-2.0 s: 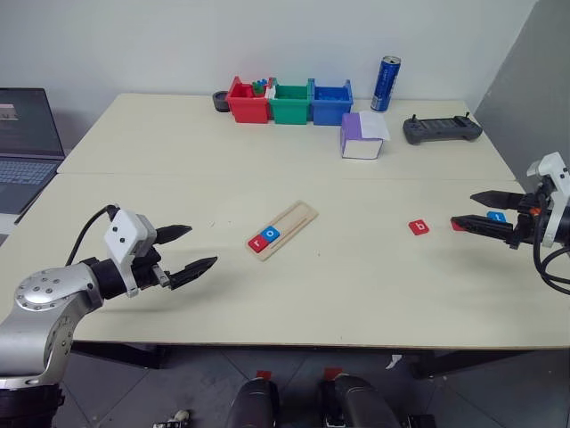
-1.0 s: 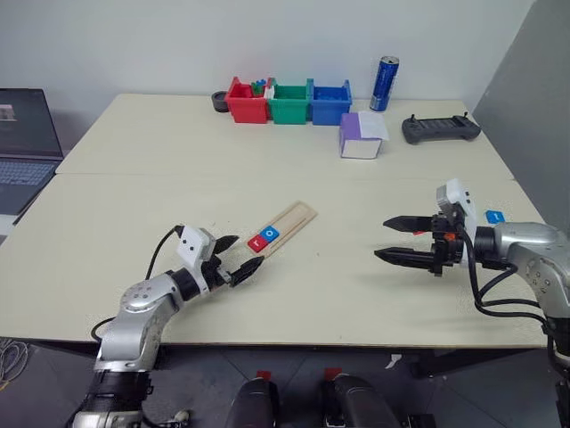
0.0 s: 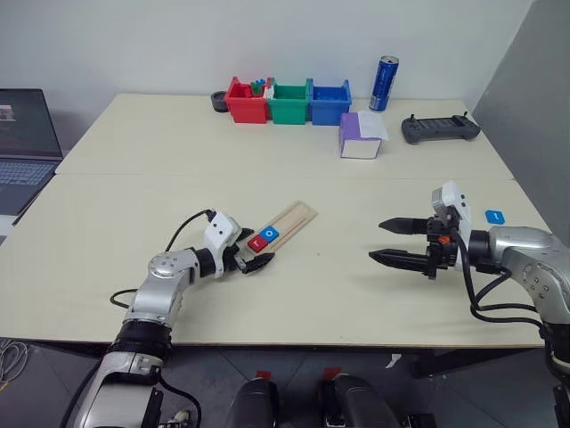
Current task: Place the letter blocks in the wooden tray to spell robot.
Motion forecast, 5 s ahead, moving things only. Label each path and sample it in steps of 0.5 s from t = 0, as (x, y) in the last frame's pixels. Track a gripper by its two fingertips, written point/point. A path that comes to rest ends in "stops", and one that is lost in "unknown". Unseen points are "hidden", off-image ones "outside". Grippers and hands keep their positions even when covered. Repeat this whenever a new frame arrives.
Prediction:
wooden tray: (282, 230) (286, 229) (310, 230) (344, 259) (346, 266) (342, 266) stops
red letter r block: (257, 243) (261, 240) (285, 238) (312, 258) (313, 262) (311, 262) stops
blue letter o block: (270, 234) (275, 231) (300, 231) (331, 257) (333, 262) (331, 262) stops
blue letter t block: (495, 217) (497, 218) (506, 223) (504, 222) (504, 222) (500, 219) (495, 217) stops
left gripper: (255, 231)/(275, 254) (261, 228)/(279, 251) (282, 228)/(297, 252) (314, 247)/(319, 276) (317, 251)/(319, 281) (315, 250)/(317, 282) (290, 248)/(295, 283) (249, 251)/(256, 290) (233, 258)/(243, 295) (220, 253)/(231, 289) (216, 263)/(224, 307)
right gripper: (378, 226)/(368, 254) (380, 230)/(370, 258) (392, 236)/(380, 267) (401, 248)/(388, 280) (401, 248)/(387, 280) (398, 247)/(385, 279) (397, 246)/(383, 278) (396, 245)/(383, 275) (395, 244)/(382, 274) (410, 238)/(395, 266) (438, 224)/(409, 235)

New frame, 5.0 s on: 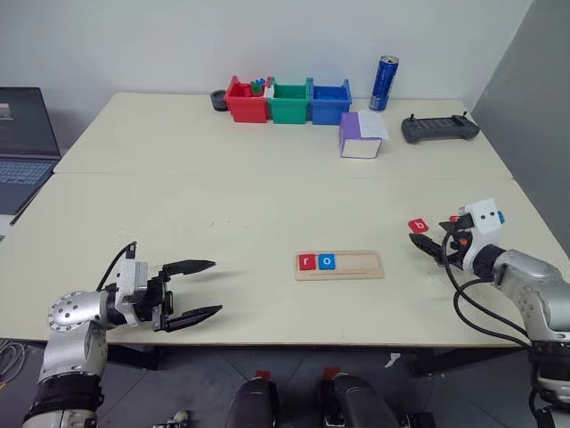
red letter b block: (419, 226) (416, 225) (414, 225) (413, 225) (405, 240) (414, 259) (414, 260) (413, 259) (404, 255) (366, 257) (344, 260)
left gripper: (216, 263)/(224, 307) (212, 255)/(218, 299) (214, 258)/(219, 301) (213, 262)/(218, 306) (211, 257)/(216, 300) (217, 256)/(221, 298) (215, 256)/(219, 298) (212, 259)/(217, 301) (208, 259)/(213, 301) (210, 259)/(215, 302) (212, 258)/(219, 302)
right gripper: (438, 224)/(409, 235) (427, 221)/(398, 230) (421, 224)/(395, 235) (419, 221)/(396, 231) (414, 239)/(400, 249) (422, 254)/(405, 266) (449, 251)/(423, 268) (417, 248)/(418, 279) (406, 246)/(406, 266) (366, 247)/(367, 265) (344, 250)/(346, 269)

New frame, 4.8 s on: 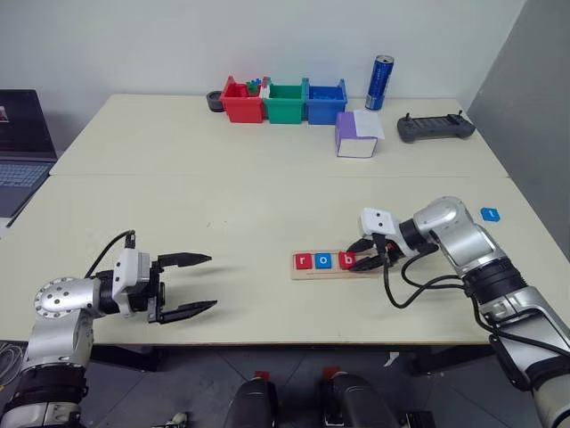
wooden tray: (336, 264) (333, 263) (332, 262) (332, 262) (330, 263) (330, 263) (330, 261) (330, 257) stops
blue letter o block: (322, 260) (320, 259) (320, 259) (319, 259) (314, 259) (311, 259) (311, 258) (312, 256) stops
red letter b block: (346, 259) (341, 261) (339, 259) (336, 256) (334, 256) (331, 257) (328, 257) (328, 253) stops
left gripper: (212, 258)/(218, 301) (213, 259)/(219, 303) (213, 260)/(220, 304) (213, 262)/(221, 306) (214, 261)/(221, 306) (214, 258)/(221, 303) (214, 261)/(221, 305) (213, 263)/(220, 306) (211, 264)/(218, 308) (209, 267)/(216, 311) (204, 269)/(211, 313)
right gripper: (346, 250)/(348, 268) (341, 252)/(343, 270) (339, 249)/(341, 267) (336, 247)/(338, 265) (334, 247)/(336, 265) (331, 248)/(333, 266) (327, 248)/(330, 270) (330, 237)/(334, 269) (330, 240)/(334, 266) (327, 256)/(327, 264) (326, 253)/(325, 257)

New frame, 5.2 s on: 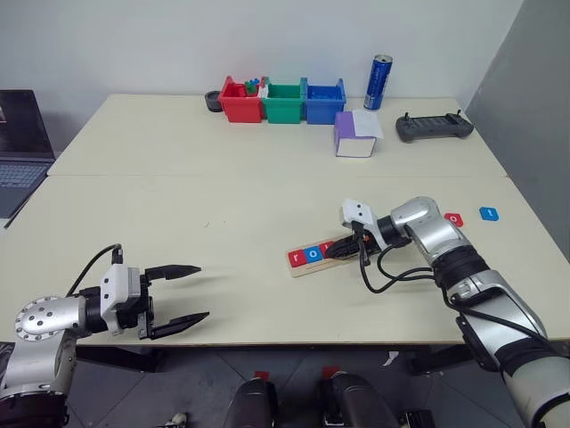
red letter o block: (453, 219) hidden hidden hidden hidden hidden (446, 217) (435, 225) (421, 235) (407, 248) (407, 250)
left gripper: (202, 268)/(210, 313) (201, 270)/(209, 315) (203, 264)/(211, 309) (205, 259)/(213, 303) (207, 258)/(215, 301) (209, 258)/(216, 301) (211, 258)/(218, 300) (212, 257)/(219, 300) (214, 256)/(219, 299) (216, 256)/(222, 299) (219, 259)/(224, 302)
right gripper: (325, 251)/(325, 255) (346, 201)/(346, 203) (351, 215)/(352, 218) (357, 230)/(357, 233) (384, 222)/(378, 228) (416, 213)/(402, 225) (449, 204)/(425, 222) (440, 214)/(417, 229) (429, 226)/(408, 237) (416, 243)/(394, 249) (412, 235)/(399, 264)

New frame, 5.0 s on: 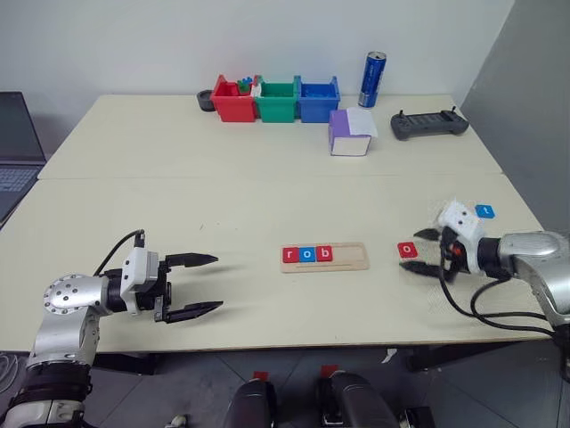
red letter o block: (407, 250) (409, 250) (407, 249) (407, 249) (407, 253) (353, 247) (337, 249) (341, 249) stops
left gripper: (219, 259)/(224, 302) (217, 257)/(224, 302) (215, 254)/(224, 297) (215, 253)/(224, 296) (213, 256)/(222, 299) (211, 257)/(220, 300) (210, 260)/(219, 303) (209, 265)/(219, 308) stops
right gripper: (412, 235)/(399, 264) (403, 237)/(405, 270) (401, 236)/(404, 269) (399, 239)/(404, 273) (403, 244)/(405, 264) (350, 238)/(353, 256) (334, 240)/(336, 258) (338, 240)/(340, 258) (340, 237)/(343, 257) (343, 228)/(347, 255) (346, 220)/(351, 252)

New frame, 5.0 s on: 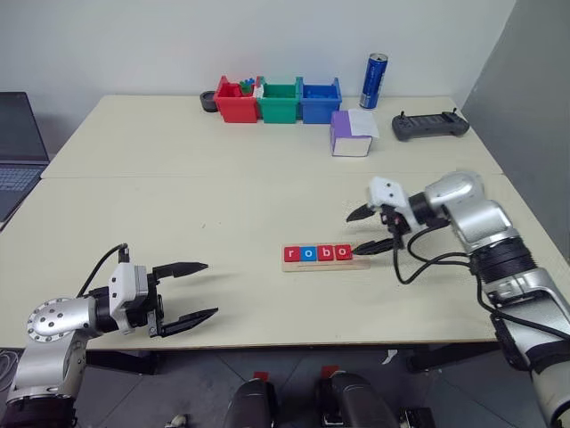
red letter o block: (343, 252) (343, 252) (345, 252) (341, 252) (341, 252) (342, 252) (340, 252) (335, 253) (337, 253) (331, 252) (332, 252)
left gripper: (209, 266)/(219, 309) (209, 260)/(219, 303) (211, 263)/(221, 306) (215, 257)/(224, 300) stops
right gripper: (346, 220)/(351, 252) (354, 233)/(354, 243) (438, 183)/(434, 185) (469, 202)/(444, 220) (382, 235)/(372, 266) (365, 242)/(361, 256) (351, 249)/(351, 253) (362, 238)/(358, 242) (450, 187)/(431, 195) (485, 199)/(461, 214) (480, 200)/(459, 215)

